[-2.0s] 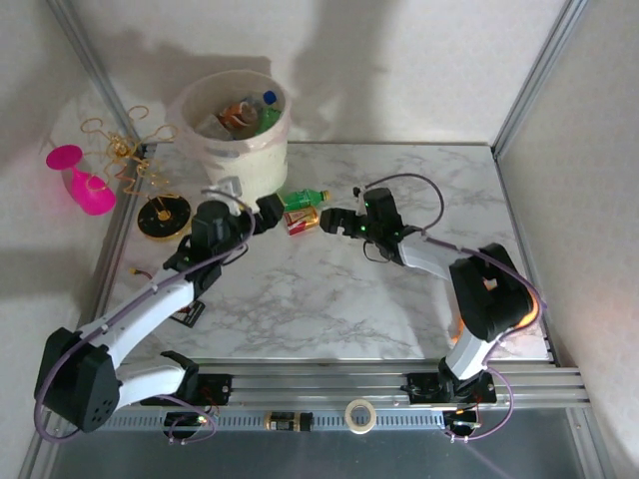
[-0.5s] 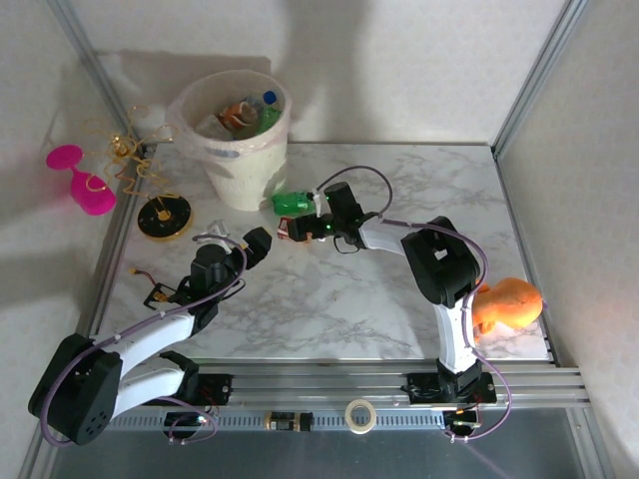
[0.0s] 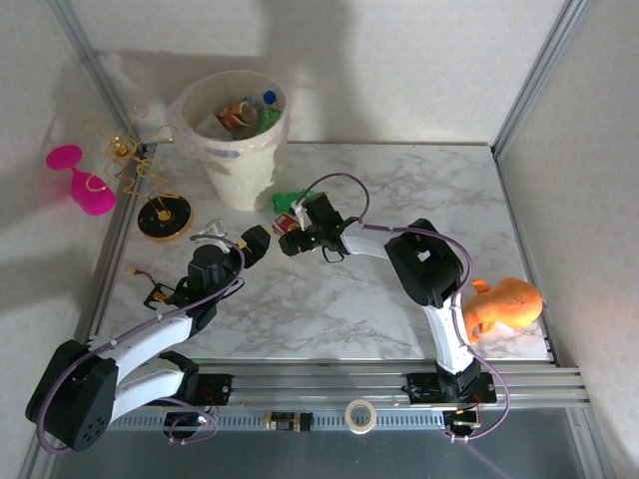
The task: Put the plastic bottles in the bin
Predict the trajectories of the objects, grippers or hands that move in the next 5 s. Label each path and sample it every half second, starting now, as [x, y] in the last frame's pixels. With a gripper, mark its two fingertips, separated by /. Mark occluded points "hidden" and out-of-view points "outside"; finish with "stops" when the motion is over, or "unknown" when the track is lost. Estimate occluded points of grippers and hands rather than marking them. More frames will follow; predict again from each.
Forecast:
amber bottle with red label: [297, 229] [297, 235] [300, 230] [299, 229] [299, 228] [298, 212] [270, 138] [237, 101] [235, 112] [238, 117] [240, 117]
robot's left gripper: [243, 242]/[263, 228] [243, 241]/[262, 226] [261, 234]/[277, 220] [280, 224]/[294, 213] [287, 220]/[296, 213] [286, 195]/[296, 189] [256, 121]/[269, 114] [215, 75]/[229, 66] [209, 87]/[224, 76] [200, 91]/[227, 70] [194, 92]/[222, 73]
robot's right gripper: [284, 244]/[305, 234] [289, 250]/[303, 240] [293, 244]/[308, 235] [284, 243]/[298, 233] [285, 246]/[298, 237] [290, 247]/[311, 233] [302, 245]/[328, 233] [306, 245]/[336, 234] [311, 245]/[341, 235] [312, 245]/[343, 235] [315, 245]/[347, 236]

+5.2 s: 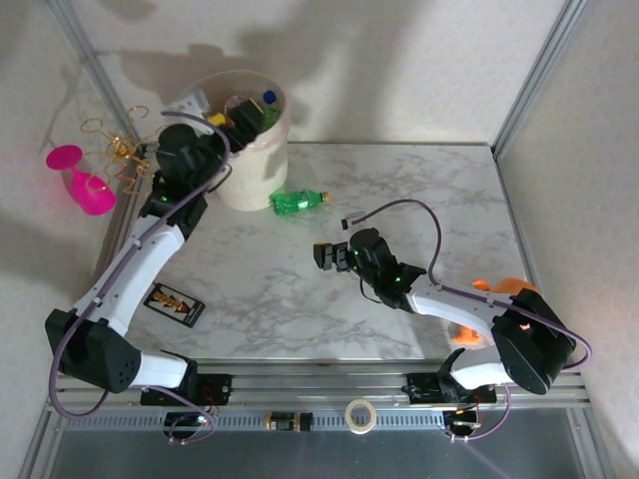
green bottle with yellow cap: [298, 202] [299, 202] [300, 202] [301, 202] [302, 208] [304, 214] [306, 220] [305, 173] [286, 119] [210, 76] [208, 92]
robot's left gripper: [223, 115]/[252, 102] [292, 148]/[324, 149] [315, 171]/[344, 180] [306, 183]/[334, 196] [297, 202]/[324, 216] [297, 216]/[318, 224] [299, 218]/[315, 224] [298, 174]/[317, 178] [277, 127]/[297, 131] [204, 86]/[226, 82] [199, 94]/[219, 89]
robot's right gripper: [320, 245]/[352, 238] [348, 238]/[381, 241] [363, 242]/[396, 249] [364, 245]/[396, 252] [363, 245]/[395, 252] [363, 244]/[395, 251] [361, 244]/[393, 251] [348, 246]/[378, 248] [343, 247]/[373, 247] [345, 246]/[374, 245] [349, 244]/[378, 244]

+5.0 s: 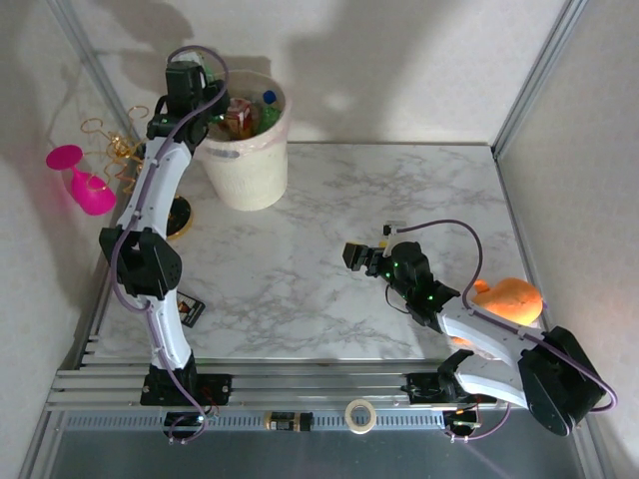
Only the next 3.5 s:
green bottle with yellow cap: [208, 92] [211, 99] [209, 102] [207, 104] stops
robot's left gripper: [199, 94]/[219, 89] [197, 99]/[223, 91] [186, 88]/[220, 78] [192, 111]/[230, 102] [198, 203]/[231, 193] [182, 225]/[216, 212] [176, 230]/[211, 219] [175, 235]/[210, 226]
robot's right gripper: [349, 244]/[378, 244] [350, 245]/[380, 245] [351, 247]/[381, 247] [371, 239]/[404, 242] [417, 220]/[452, 227] [433, 221]/[466, 229] [433, 230]/[467, 236] [435, 228]/[469, 235]

